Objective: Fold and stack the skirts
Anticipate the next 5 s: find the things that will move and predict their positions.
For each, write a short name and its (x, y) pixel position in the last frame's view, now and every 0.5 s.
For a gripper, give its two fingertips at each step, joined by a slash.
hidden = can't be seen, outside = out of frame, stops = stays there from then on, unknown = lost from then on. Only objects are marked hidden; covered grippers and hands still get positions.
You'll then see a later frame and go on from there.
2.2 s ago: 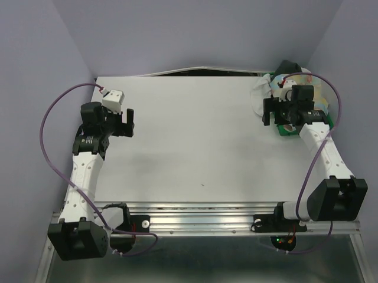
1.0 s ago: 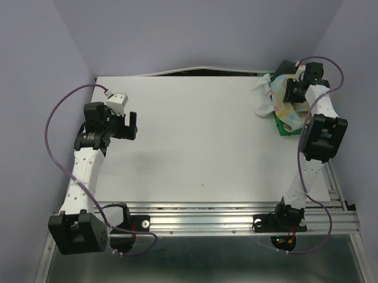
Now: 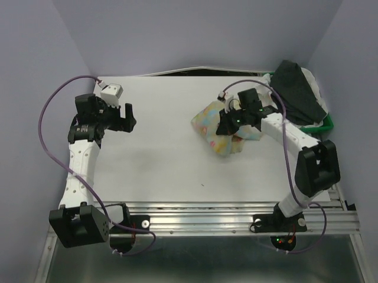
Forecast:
pastel floral skirt: (224, 129) (215, 130) (202, 128) (197, 129) (201, 133) (204, 137) (201, 138) (179, 145) (157, 153) (156, 158) (158, 158)
robot's left gripper: (117, 117)/(136, 121) (123, 128)/(139, 133) (125, 125)/(140, 132) (127, 124)/(142, 130) (136, 129)/(149, 137) (168, 122)/(172, 138) (192, 129)/(193, 141) (185, 129)/(185, 129) (172, 108)/(172, 108) (162, 156)/(162, 156) (159, 159)/(159, 159)
robot's right gripper: (216, 133)/(216, 133) (201, 124)/(201, 124) (189, 124)/(189, 124) (207, 87)/(207, 87) (220, 134)/(220, 134) (221, 130)/(221, 130) (221, 129)/(222, 129) (221, 123)/(233, 123) (227, 103)/(240, 98) (205, 138)/(210, 130) (193, 150)/(198, 141)

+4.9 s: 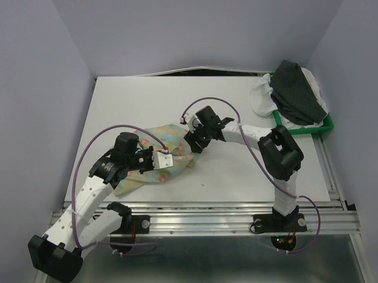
pastel floral skirt: (158, 158) (162, 155) (180, 127) (194, 130) (195, 142) (193, 151) (190, 147) (190, 147) (190, 150) stops
robot's left gripper: (160, 159)/(160, 159) (154, 149)/(154, 149) (149, 114)/(149, 114) (141, 118)/(141, 118) (145, 132)/(145, 132) (142, 117)/(157, 120) (133, 112)/(147, 114) (140, 124)/(150, 126) (144, 125)/(151, 127) (154, 106)/(164, 111) (176, 103)/(182, 106)
robot's right gripper: (192, 150)/(198, 141) (205, 131)/(205, 131) (231, 95)/(231, 95) (253, 87)/(253, 87) (260, 98)/(260, 98) (245, 102)/(259, 107) (241, 111)/(250, 111) (235, 142)/(238, 141) (236, 159)/(236, 159) (223, 120)/(229, 117) (215, 117)/(222, 113)

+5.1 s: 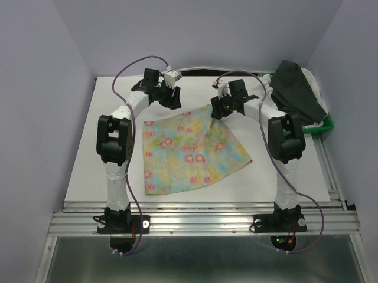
pastel floral skirt: (190, 151) (190, 152) (190, 152) (189, 155) (190, 155) (191, 154) (195, 148) (198, 147) (199, 145) (195, 151) (188, 166)
robot's left gripper: (174, 103)/(181, 107) (146, 119)/(152, 121) (142, 122)/(150, 126) (144, 126)/(144, 126) (142, 127)/(146, 128) (142, 128)/(145, 129) (145, 130)/(145, 130) (134, 131)/(144, 133) (151, 125)/(156, 129) (157, 153)/(158, 155) (171, 151)/(173, 154)
robot's right gripper: (213, 116)/(219, 112) (209, 118)/(211, 116) (211, 119)/(211, 119) (229, 125)/(229, 125) (225, 107)/(233, 108) (213, 114)/(217, 114) (211, 100)/(219, 99) (223, 107)/(235, 102) (228, 127)/(238, 124) (216, 107)/(225, 103) (191, 127)/(197, 118)

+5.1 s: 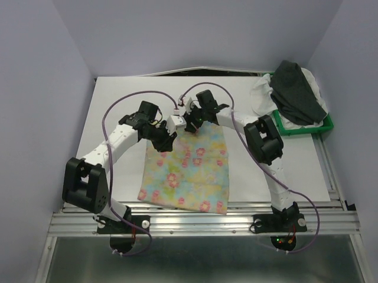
pastel floral skirt: (186, 169) (185, 169) (185, 169) (188, 166) (192, 161) (193, 148) (191, 137) (188, 139) (188, 144) (187, 144) (186, 149)
robot's left gripper: (171, 147)/(172, 150) (148, 114)/(152, 118) (147, 122)/(152, 127) (147, 126)/(150, 129) (149, 127)/(150, 127) (150, 119)/(150, 119) (146, 96)/(146, 96) (146, 137)/(146, 137) (148, 145)/(148, 145) (145, 131)/(145, 131) (145, 163)/(145, 163)
robot's right gripper: (187, 130)/(192, 120) (196, 121)/(201, 113) (207, 118)/(211, 111) (210, 121)/(211, 117) (212, 107)/(212, 107) (214, 102)/(214, 102) (218, 84)/(218, 84) (220, 125)/(220, 125) (219, 128)/(219, 128) (221, 118)/(221, 118) (221, 154)/(221, 154)

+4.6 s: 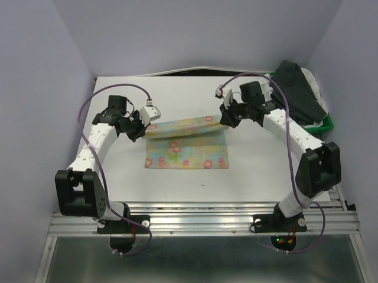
pastel floral skirt: (187, 144) (186, 149) (186, 149) (186, 149) (186, 149) (186, 149) (186, 149) (188, 134) (192, 137) (194, 141) (194, 141)
robot's left gripper: (144, 135)/(144, 135) (146, 165)/(146, 165) (144, 159)/(146, 163) (160, 155)/(162, 161) (170, 165)/(170, 167) (184, 179)/(184, 179) (164, 120)/(168, 124) (145, 124)/(150, 127) (157, 136)/(159, 137) (177, 156)/(178, 156) (170, 132)/(178, 140)
robot's right gripper: (222, 122)/(222, 122) (221, 155)/(221, 155) (221, 149)/(224, 144) (220, 151)/(225, 146) (222, 149)/(228, 146) (223, 154)/(230, 152) (225, 157)/(231, 155) (217, 115)/(221, 112) (224, 118)/(232, 116) (221, 141)/(229, 142) (217, 127)/(222, 129)

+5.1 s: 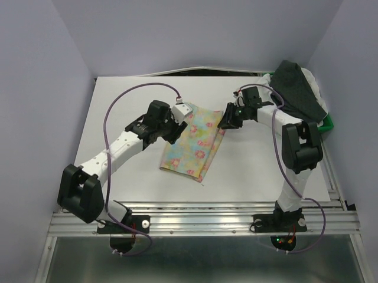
pastel floral skirt: (194, 141) (194, 141) (194, 141) (195, 141) (196, 142) (198, 143) (198, 142) (199, 140) (200, 138) stops
robot's left gripper: (173, 129)/(181, 136) (209, 126)/(215, 130) (213, 130)/(217, 133) (216, 134)/(216, 134) (222, 139)/(222, 139) (223, 141)/(223, 141) (223, 141)/(223, 141) (219, 140)/(221, 141) (190, 160)/(190, 161) (199, 160)/(201, 165) (199, 156)/(202, 164)
robot's right gripper: (218, 126)/(222, 128) (221, 133)/(223, 134) (220, 134)/(221, 134) (220, 134)/(221, 135) (220, 135)/(221, 136) (234, 131)/(235, 132) (227, 123)/(228, 124) (221, 126)/(222, 127) (220, 118)/(222, 119) (215, 115)/(220, 118) (204, 144)/(208, 146)

